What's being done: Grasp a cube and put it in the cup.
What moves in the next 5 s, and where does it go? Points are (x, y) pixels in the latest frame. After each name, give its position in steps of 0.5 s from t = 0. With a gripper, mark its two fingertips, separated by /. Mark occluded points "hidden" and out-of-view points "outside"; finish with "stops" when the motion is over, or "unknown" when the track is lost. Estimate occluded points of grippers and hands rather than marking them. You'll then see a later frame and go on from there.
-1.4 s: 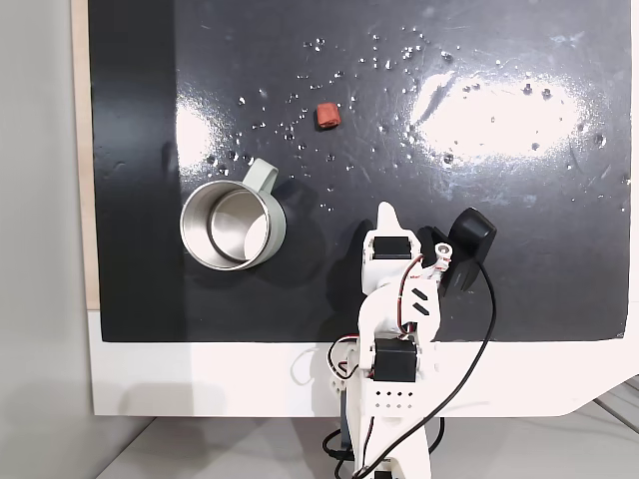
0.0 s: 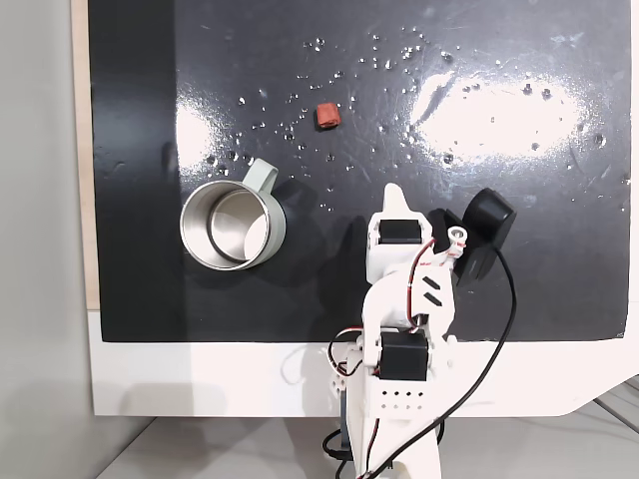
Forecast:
gripper: (394, 185)/(394, 185) (387, 136)/(387, 136) (373, 124)/(373, 124) (343, 108)/(343, 108) (333, 101)/(333, 101) (329, 107)/(329, 106) (331, 120)/(330, 84) (325, 129)/(323, 90) (325, 138)/(322, 105) (326, 138)/(324, 122) (326, 139)/(325, 124)

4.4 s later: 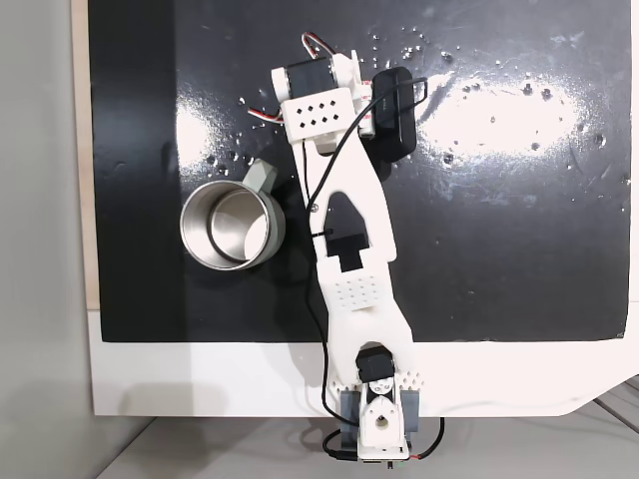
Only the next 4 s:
gripper: (326, 138)/(324, 120) (326, 140)/(325, 125) (319, 110)/(317, 93) (313, 90)/(312, 69) (258, 135)/(250, 117) (234, 219)/(222, 207) (251, 234)/(239, 223) (250, 238)/(217, 207) (251, 239)/(218, 208)

